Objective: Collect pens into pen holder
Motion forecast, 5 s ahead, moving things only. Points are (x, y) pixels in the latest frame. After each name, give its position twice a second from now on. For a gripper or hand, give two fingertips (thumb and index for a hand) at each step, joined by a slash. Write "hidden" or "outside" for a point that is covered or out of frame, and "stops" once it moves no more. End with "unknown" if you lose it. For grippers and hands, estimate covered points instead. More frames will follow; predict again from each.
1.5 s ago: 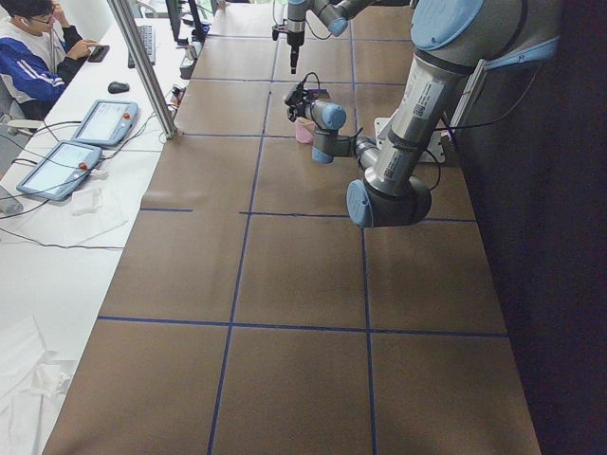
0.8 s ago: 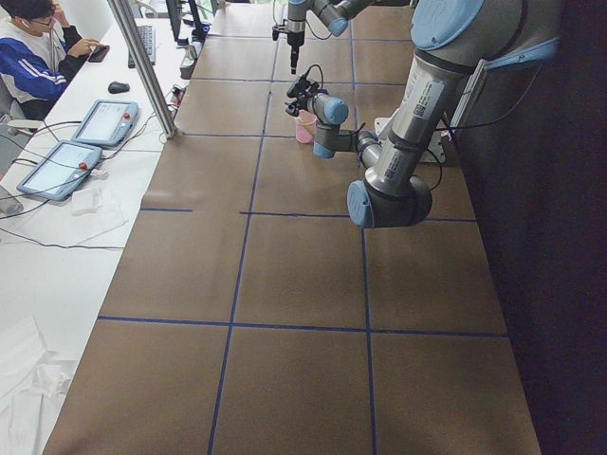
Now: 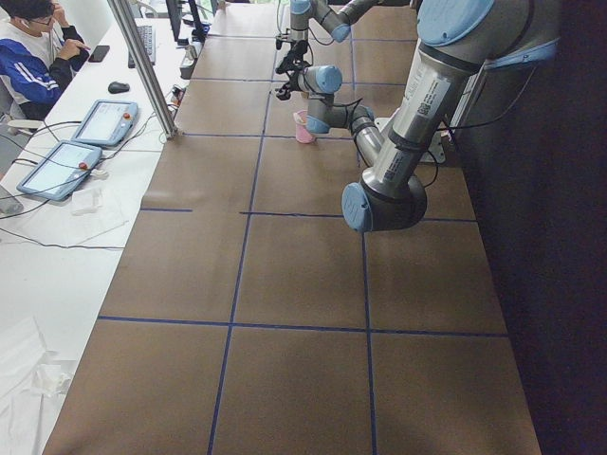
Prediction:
hand on the left: (82, 50)/(90, 48) (85, 52)/(93, 50) (87, 53)/(97, 51) (87, 52)/(95, 50) (90, 53)/(99, 51) (95, 52)/(104, 51) (99, 47)/(109, 47) (101, 43)/(111, 46) (102, 40)/(113, 46) (84, 45)/(92, 50) (64, 49)/(70, 54)
robot's left gripper: (269, 92)/(281, 72) (259, 105)/(268, 83) (258, 107)/(268, 85) (258, 107)/(268, 86) (258, 107)/(268, 86) (259, 107)/(268, 86) (259, 107)/(268, 86) (259, 107)/(268, 86) (259, 114)/(267, 93) (253, 138)/(265, 121) (236, 164)/(252, 148)
robot's right gripper: (300, 85)/(301, 75) (304, 91)/(305, 80) (305, 94)/(305, 83) (303, 96)/(303, 85) (302, 94)/(302, 87) (302, 93)/(302, 88) (302, 92)/(302, 89) (302, 91)/(302, 89) (293, 78)/(293, 77) (278, 55)/(277, 54) (273, 50)/(272, 49)

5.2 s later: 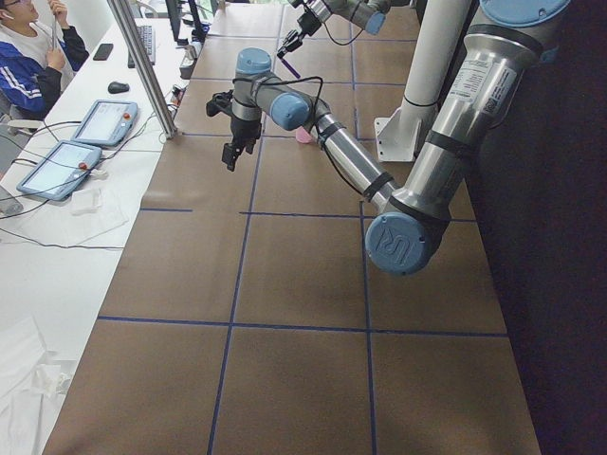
purple pen: (290, 68) (294, 80) (297, 92) (300, 102) (302, 110) (303, 116) (305, 123) stops
hand on the left: (57, 51)/(62, 55) (56, 52)/(61, 55) (54, 52)/(60, 54) (52, 53)/(58, 55) (50, 56)/(57, 58) (50, 57)/(56, 60) (49, 59)/(55, 61) (49, 58)/(56, 61) (52, 54)/(59, 57) (67, 50)/(75, 52) (89, 46)/(98, 48)
hand on the right: (52, 7)/(49, 1) (71, 20)/(73, 19) (90, 33)/(98, 36) (103, 42)/(114, 48) (102, 43)/(113, 48) (102, 42)/(114, 47) (102, 41)/(116, 45) (92, 36)/(105, 37) (60, 21)/(65, 17) (48, 13)/(50, 7) (47, 9)/(49, 4)
robot's left gripper: (232, 169)/(249, 154) (228, 183)/(246, 168) (229, 191)/(247, 175) (231, 195)/(248, 179) (231, 195)/(249, 179) (231, 195)/(249, 179) (226, 199)/(244, 182) (225, 231)/(238, 207) (226, 285)/(234, 254) (251, 322)/(254, 288) (261, 331)/(263, 297)
robot's right gripper: (276, 56)/(275, 54) (286, 75)/(285, 74) (290, 85)/(289, 84) (288, 93)/(287, 91) (292, 100)/(290, 98) (298, 100)/(293, 94) (296, 91)/(288, 81) (282, 61)/(278, 51) (284, 26)/(282, 18) (292, 16)/(290, 8) (298, 0)/outside

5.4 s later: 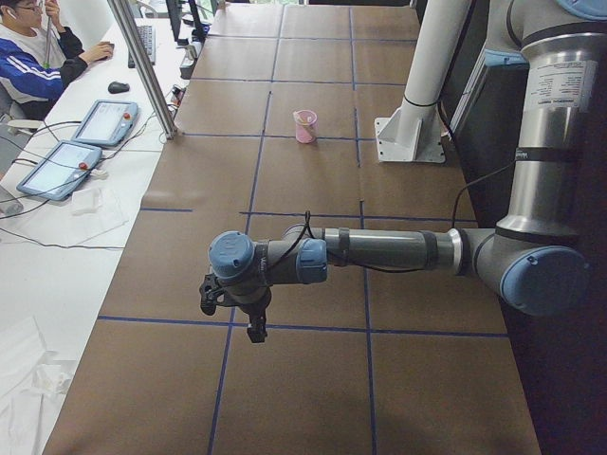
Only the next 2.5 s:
robot's left gripper: (263, 334)/(266, 299) (267, 339)/(270, 304) (267, 345)/(271, 309) stops

